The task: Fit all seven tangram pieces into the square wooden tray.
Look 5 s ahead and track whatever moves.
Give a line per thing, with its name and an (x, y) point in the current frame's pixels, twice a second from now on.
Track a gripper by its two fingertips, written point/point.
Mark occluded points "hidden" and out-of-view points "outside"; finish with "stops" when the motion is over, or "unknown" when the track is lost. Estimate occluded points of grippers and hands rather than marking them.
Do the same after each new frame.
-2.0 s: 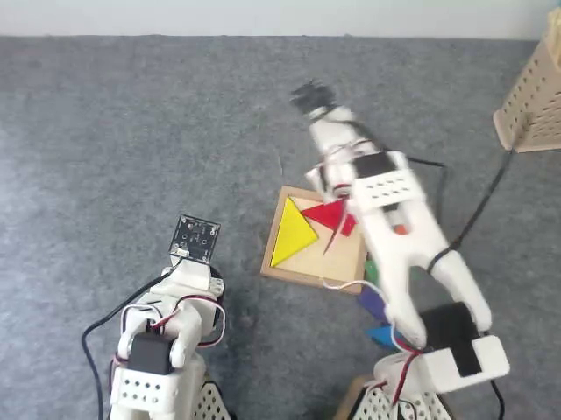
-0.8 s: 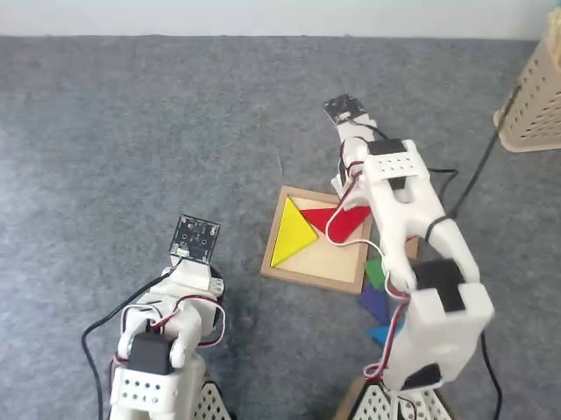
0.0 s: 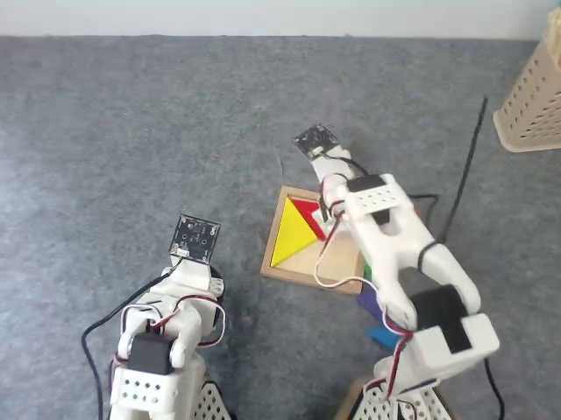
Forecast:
orange parallelogram: hidden (402, 232) (402, 232) (408, 235) (414, 238) (421, 240) (435, 239) (441, 239) (440, 238) (441, 234) (442, 228)
right gripper: (338, 228)/(348, 221) (352, 210)/(363, 206) (387, 214)/(397, 213) (394, 218)/(404, 218) (401, 222)/(412, 222) (406, 231)/(418, 231) (439, 228)/(453, 231) (439, 229)/(460, 236) (425, 230)/(453, 241) (424, 227)/(453, 239) (427, 222)/(455, 233)

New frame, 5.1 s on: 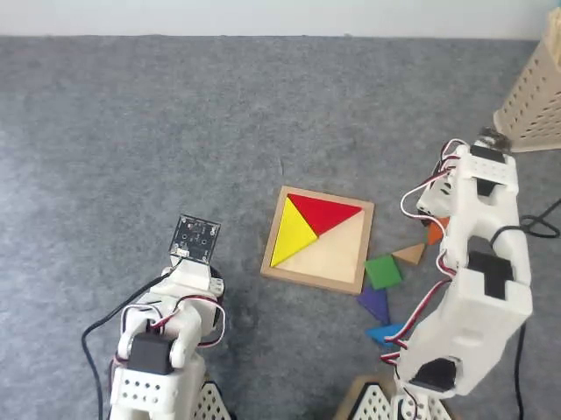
orange parallelogram: (443, 227) (437, 227) (435, 218) (430, 215) (431, 218) (432, 220) (418, 216) (327, 236) (310, 258) (313, 259) (316, 261)
right gripper: (428, 221)/(455, 232) (416, 228)/(448, 226) (419, 212)/(444, 212) (408, 212)/(436, 210) (408, 213)/(438, 213) (406, 221)/(436, 219) (403, 209)/(424, 206) (330, 245)/(340, 228) (309, 268)/(316, 248) stops

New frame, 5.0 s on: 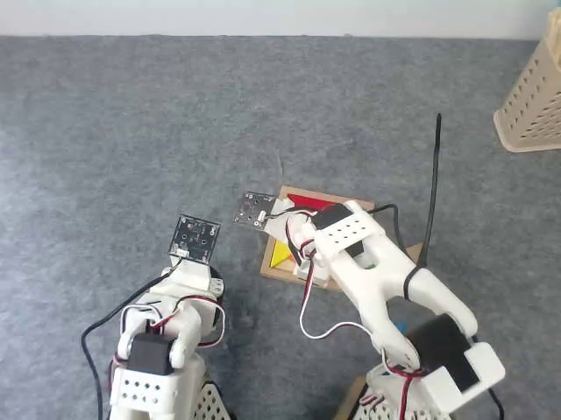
orange parallelogram: (316, 261) (318, 261) (309, 264) (295, 268) (295, 268) (296, 268) (304, 267) (322, 267) stops
green square: (383, 272) (383, 272) hidden hidden (383, 272) (383, 272) (383, 272) (392, 272) stops
square wooden tray: (319, 239) (319, 239) (316, 241) (312, 245) (312, 245) (313, 244) (317, 241) (329, 239) stops
yellow triangle: (292, 234) (292, 234) (290, 234) (287, 234) (287, 234) (287, 234) (290, 234) (301, 238) stops
right gripper: (311, 270)/(321, 249) (330, 253)/(343, 235) (325, 254)/(337, 240) (312, 262)/(321, 251) (333, 250)/(343, 243) (361, 246)/(371, 243) (366, 236)/(377, 233) (365, 222)/(376, 217) (373, 234)/(385, 229) (383, 253)/(396, 249) (400, 266)/(417, 264)

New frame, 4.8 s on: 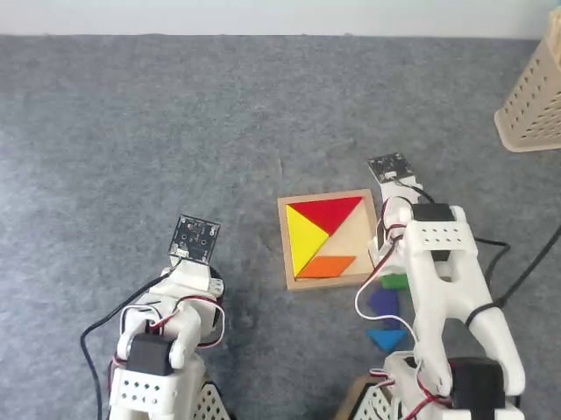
small tan triangle: hidden (408, 254) (408, 254) (398, 237) (389, 219) (358, 228) (333, 245) stops
right gripper: (389, 264)/(403, 261) (415, 268)/(437, 268) (401, 249)/(426, 255) (391, 231)/(413, 234) (380, 213)/(400, 214) (349, 227)/(366, 220) (326, 249)/(339, 236) (327, 251)/(340, 237) (330, 252)/(343, 237) (331, 246)/(345, 233) (365, 235)/(381, 225)

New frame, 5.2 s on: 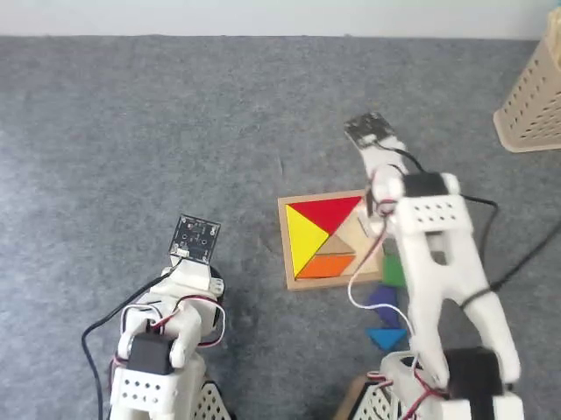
green square: (397, 271) (398, 271) (399, 271) (400, 269) (401, 262) (403, 257) (406, 257) (399, 251) (354, 218) (354, 228) (351, 232)
right gripper: (379, 231)/(395, 222) (381, 245)/(403, 238) (384, 259)/(411, 254) (386, 265)/(415, 261) (386, 258)/(415, 254) (387, 252)/(416, 250) (391, 251)/(419, 251) (385, 246)/(412, 245) (344, 220)/(366, 206) (345, 234)/(365, 216) (342, 237)/(360, 219)

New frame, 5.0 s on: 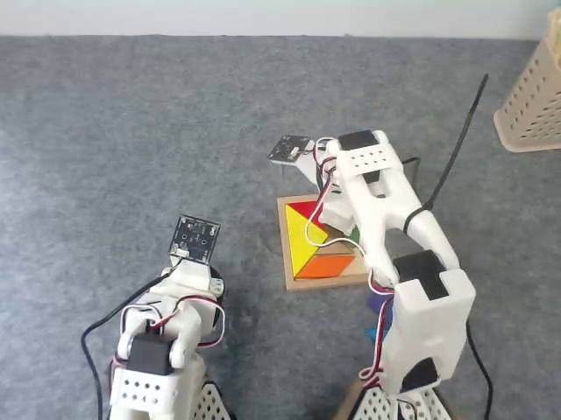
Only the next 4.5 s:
purple triangle: (387, 303) (387, 303) (387, 303) (387, 303) (387, 303) (387, 304) (390, 308) (389, 310) (398, 288) (409, 261)
right gripper: (342, 237)/(360, 219) (341, 236)/(362, 220) (341, 236)/(364, 218) (357, 250)/(380, 234) (373, 264)/(396, 250) (385, 280)/(408, 268) (379, 304)/(404, 289) (376, 309)/(399, 295) (385, 285)/(408, 273) (396, 254)/(419, 246)

